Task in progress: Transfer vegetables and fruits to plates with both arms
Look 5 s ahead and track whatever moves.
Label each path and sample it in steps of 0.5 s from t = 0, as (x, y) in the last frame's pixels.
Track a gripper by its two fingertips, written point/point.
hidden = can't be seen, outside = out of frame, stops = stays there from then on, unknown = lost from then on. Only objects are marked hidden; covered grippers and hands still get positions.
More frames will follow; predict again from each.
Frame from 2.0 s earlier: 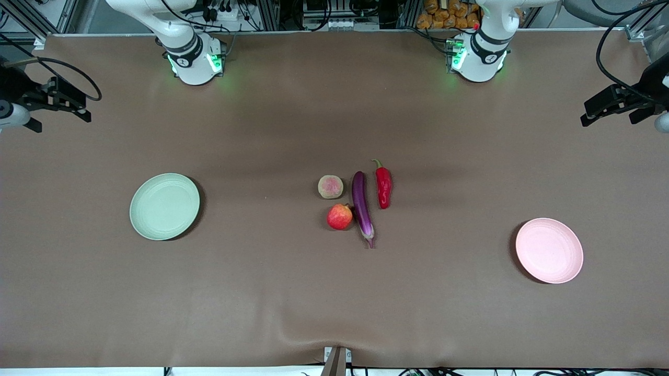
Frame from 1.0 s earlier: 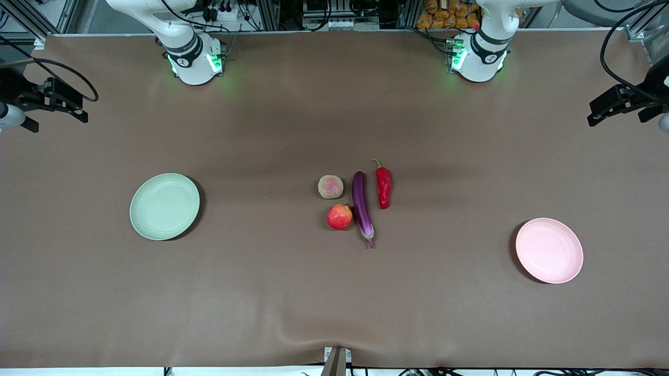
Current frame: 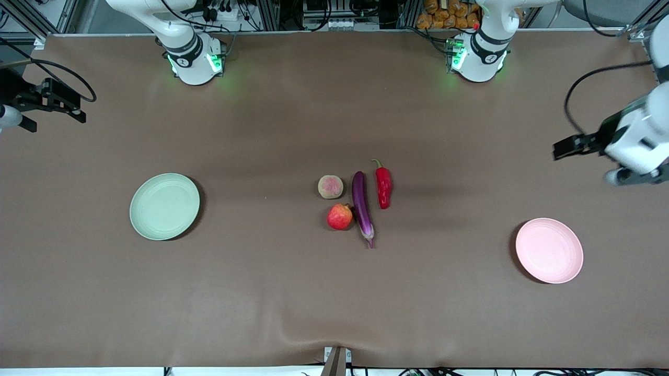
red chili pepper: (384, 186) (384, 186) (384, 186) (384, 186) (384, 186) (408, 194) (435, 202) (488, 216) (544, 233) (564, 244) (566, 247)
robot's left gripper: (557, 156)/(597, 152) (494, 182)/(528, 176) (441, 181)/(472, 173) (401, 183)/(429, 174) (381, 186)/(407, 177) (374, 188)/(393, 181) (396, 196)/(404, 192) (490, 220)/(499, 217) (548, 238)/(558, 237) (563, 249)/(573, 249) (567, 248)/(576, 248)
robot's right gripper: (38, 128)/(84, 119) (38, 128)/(84, 119) (38, 128)/(84, 119) (39, 128)/(84, 119) (39, 128)/(84, 119) (39, 128)/(84, 119) (39, 128)/(84, 119) (46, 133)/(90, 124) (78, 169)/(119, 158) (159, 206)/(196, 203) (248, 215)/(276, 227)

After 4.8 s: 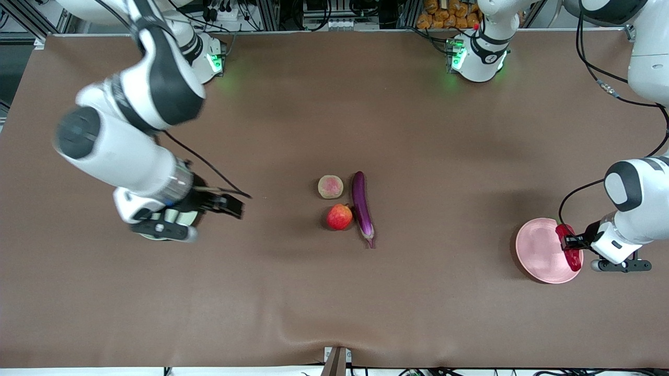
red pomegranate: (340, 216) (340, 216) (340, 216) (340, 216) (338, 217) (315, 217) (269, 216) (222, 214) (185, 204) (166, 195) (175, 189)
robot's left gripper: (564, 248)/(574, 248) (567, 248)/(577, 248) (563, 248)/(584, 248) (558, 251)/(588, 250) (540, 252)/(570, 249) (512, 250)/(540, 244) (479, 245)/(507, 237) (446, 239)/(473, 231) (397, 230)/(423, 219) (364, 225)/(388, 212) (352, 217)/(372, 207)
robot's right gripper: (206, 211)/(239, 215) (287, 214)/(312, 228) (311, 205)/(336, 218) (319, 210)/(343, 223) (327, 210)/(350, 223) (332, 211)/(351, 222) (302, 214)/(321, 227) (208, 213)/(231, 217) (169, 208)/(191, 206) (155, 197)/(174, 191) (159, 193)/(182, 186)

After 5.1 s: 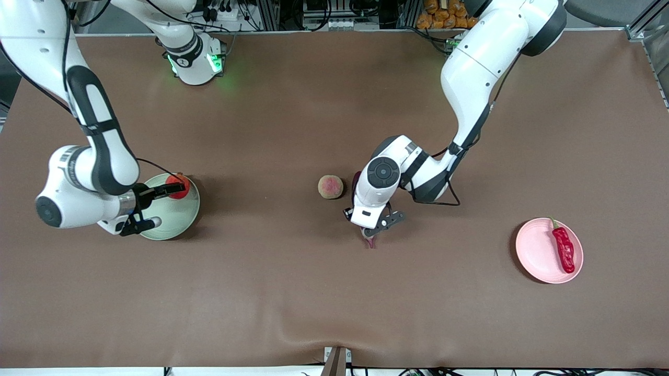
purple eggplant: (363, 208) (406, 222) (471, 234) (532, 242) (547, 246) stops
pale pink peach: (330, 187) (330, 187) (330, 187) (330, 187) (330, 187) (311, 191) (270, 199) (225, 207) (170, 214) (146, 216) (158, 211)
robot's left gripper: (353, 216)/(369, 208) (380, 230)/(391, 226) (466, 242)/(477, 240) (532, 247)/(542, 245) (537, 253)/(548, 251) (549, 252)/(559, 249) (544, 254)/(571, 248) (555, 255)/(586, 248) (580, 249)/(617, 244) (600, 210)/(645, 205) (599, 177)/(644, 171)
robot's right gripper: (161, 194)/(183, 187) (203, 190)/(231, 192) (280, 183)/(305, 195) (316, 182)/(341, 192) (318, 182)/(342, 192) (318, 184)/(339, 191) (279, 193)/(301, 199) (205, 207)/(229, 207) (151, 216)/(174, 211) (130, 218)/(149, 211) (142, 214)/(162, 205)

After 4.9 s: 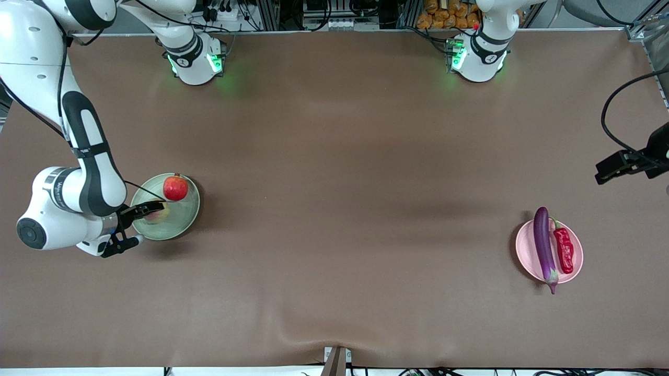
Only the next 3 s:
robot's left gripper: (600, 181)/(645, 175) (589, 150)/(635, 145) (570, 126)/(615, 122) (568, 117)/(613, 113) (563, 111)/(608, 108) (569, 104)/(614, 101) (572, 103)/(618, 100)
robot's right gripper: (141, 214)/(160, 206) (125, 219)/(149, 207) (88, 224)/(118, 207) (53, 176)/(94, 161) (16, 126)/(63, 120) (39, 117)/(84, 112) (38, 118)/(83, 113)

